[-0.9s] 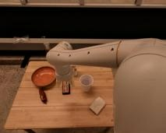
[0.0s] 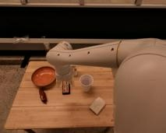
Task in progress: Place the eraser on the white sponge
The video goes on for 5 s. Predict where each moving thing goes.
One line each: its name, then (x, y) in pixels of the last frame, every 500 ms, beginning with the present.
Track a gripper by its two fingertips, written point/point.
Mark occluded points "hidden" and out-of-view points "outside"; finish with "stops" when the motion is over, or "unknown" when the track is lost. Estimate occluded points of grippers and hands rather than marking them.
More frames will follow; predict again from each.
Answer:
robot's right gripper: (58, 87)/(74, 85) (58, 87)/(74, 85) (58, 87)/(74, 85) (58, 87)/(74, 85) (58, 87)/(74, 85) (58, 87)/(74, 85) (55, 87)/(70, 84) (57, 85)/(70, 82) (58, 86)/(71, 82) (60, 86)/(72, 83) (64, 86)/(70, 85)

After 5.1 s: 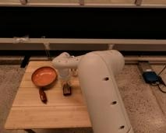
black eraser with colorful label: (67, 89) (65, 93) (69, 98) (78, 99) (87, 99) (94, 100) (97, 102) (99, 103) stops
robot's right gripper: (64, 87)/(68, 86) (63, 90)/(64, 90) (68, 95)/(69, 94) (79, 97)/(80, 97) (87, 96)/(89, 96) (95, 97)/(97, 97) (97, 98)/(101, 99) (92, 98)/(107, 101) (93, 98)/(108, 102) (93, 98)/(107, 102) (91, 96)/(105, 100)

